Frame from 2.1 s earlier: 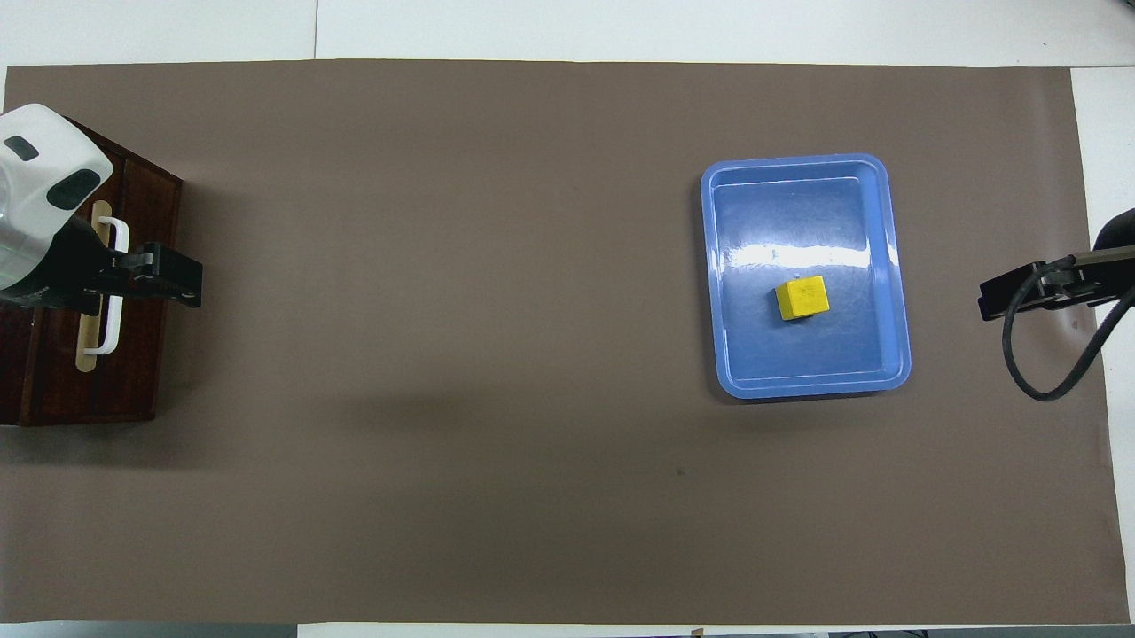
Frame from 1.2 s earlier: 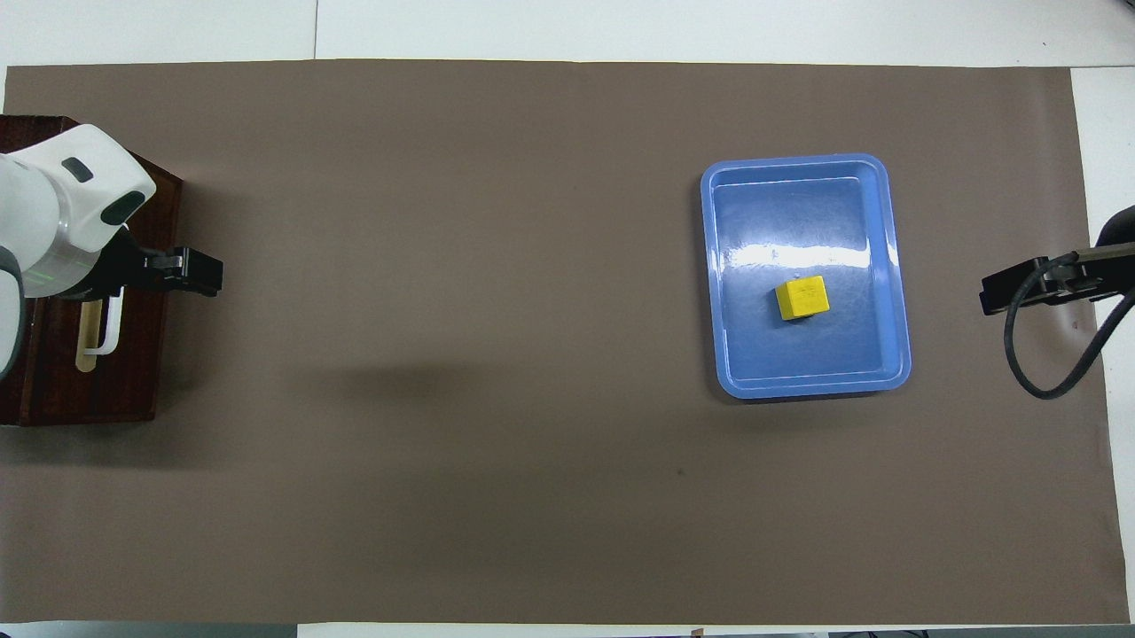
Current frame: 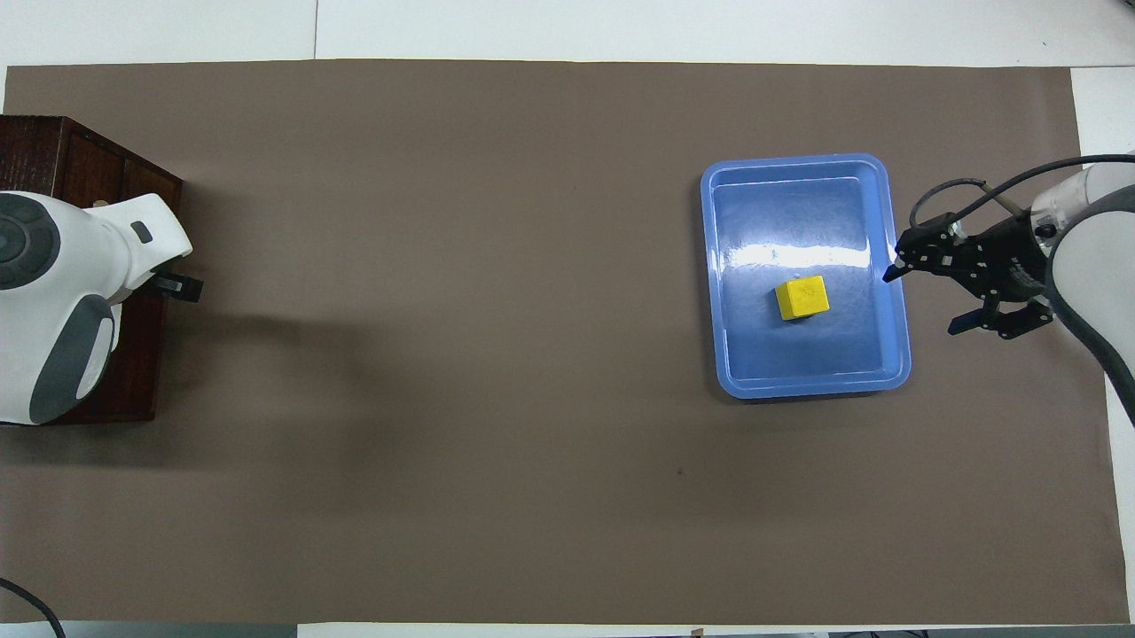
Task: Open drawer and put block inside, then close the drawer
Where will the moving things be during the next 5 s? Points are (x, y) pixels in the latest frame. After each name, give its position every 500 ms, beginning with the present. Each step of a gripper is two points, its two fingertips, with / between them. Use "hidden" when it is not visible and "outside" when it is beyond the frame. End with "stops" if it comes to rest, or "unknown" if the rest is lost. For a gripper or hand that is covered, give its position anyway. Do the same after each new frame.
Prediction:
yellow block: (802, 298) (802, 298) (802, 298) (802, 298) (802, 298) (801, 298) (800, 299) (792, 283) (688, 282) (608, 284) (563, 292)
wooden drawer with white handle: (25, 284) (25, 284) (81, 284) (135, 284) (138, 284) (138, 284) hidden hidden (138, 284) stops
robot's left gripper: (176, 284)/(96, 265) (192, 288)/(114, 269) (264, 282)/(189, 267) (311, 291)/(238, 278) (308, 288)/(231, 279) (307, 273)/(216, 284) (401, 306)/(324, 364) (393, 268)/(370, 352) (423, 241)/(430, 319) (466, 249)/(480, 324) (492, 252)/(513, 326)
robot's right gripper: (950, 324)/(888, 276) (871, 327)/(838, 267) (851, 328)/(828, 268) (830, 318)/(811, 257) (823, 326)/(804, 266) (821, 326)/(803, 269) (808, 315)/(797, 280) (809, 295)/(796, 259) (702, 298)/(686, 257) (609, 307)/(597, 264) (566, 314)/(559, 270)

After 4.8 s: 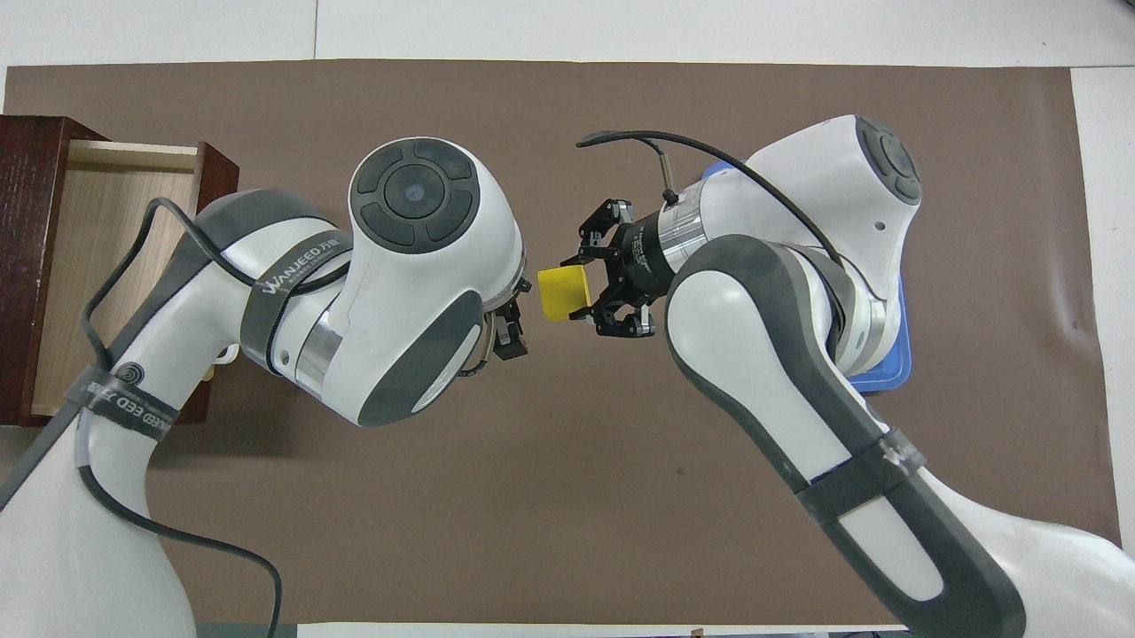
yellow block: (564, 292) (560, 291) (557, 291) (553, 289) (545, 290) (437, 271) (200, 260) (109, 295) (127, 325) (137, 330) (136, 331)
robot's left gripper: (489, 252)/(510, 326) (509, 251)/(530, 325) (527, 266)/(545, 338) (529, 273)/(539, 316) (526, 269)/(537, 312) (439, 255)/(444, 300) (177, 231)/(170, 281) (91, 263)/(81, 308) (119, 303)/(110, 345) (104, 263)/(89, 338) (228, 250)/(214, 326)
robot's right gripper: (575, 312)/(567, 268) (567, 313)/(560, 269) (564, 315)/(556, 271) (563, 313)/(555, 269) (565, 319)/(556, 257) (575, 314)/(564, 236) (694, 289)/(667, 214) (861, 286)/(793, 244) (1018, 259)/(929, 261) (1118, 297)/(1016, 305) (1099, 295)/(1002, 302)

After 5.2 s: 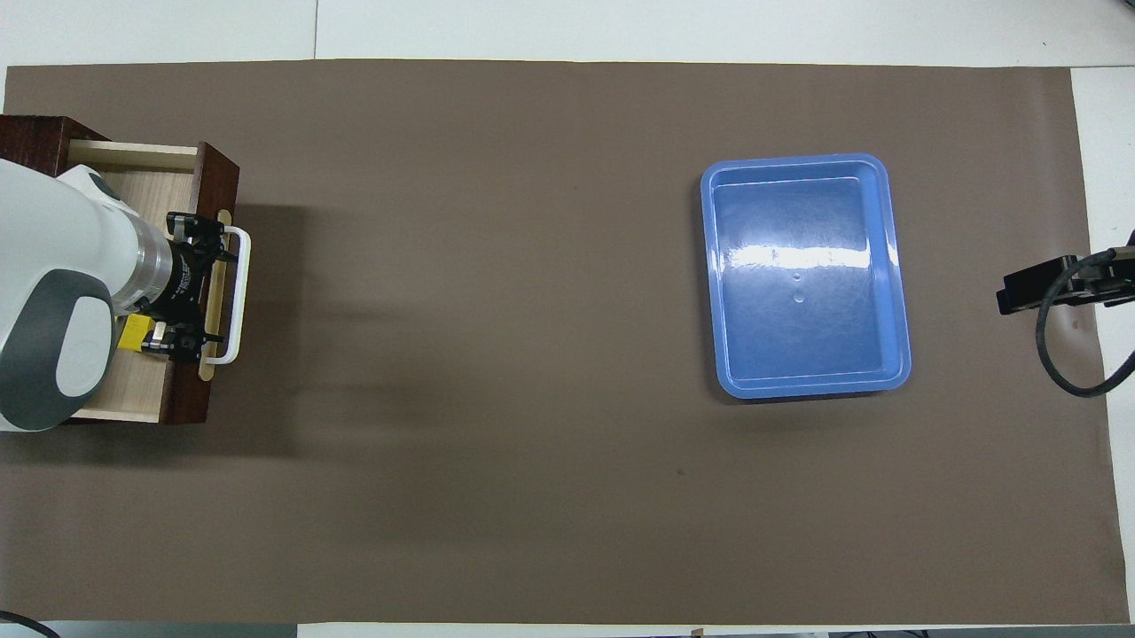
yellow block: (135, 331) (105, 330) hidden hidden hidden hidden hidden hidden hidden hidden hidden
wooden drawer with white handle: (138, 284) (118, 284) (68, 284) (25, 284) stops
robot's left gripper: (224, 259)/(212, 332) (185, 255)/(171, 329) (91, 252)/(73, 326) (80, 253)/(59, 327) (94, 261)/(63, 333) (178, 309)/(106, 374) (233, 334)/(143, 365) (216, 317)/(122, 329) (218, 321)/(125, 330) (195, 325)/(102, 331) (181, 315)/(87, 316)

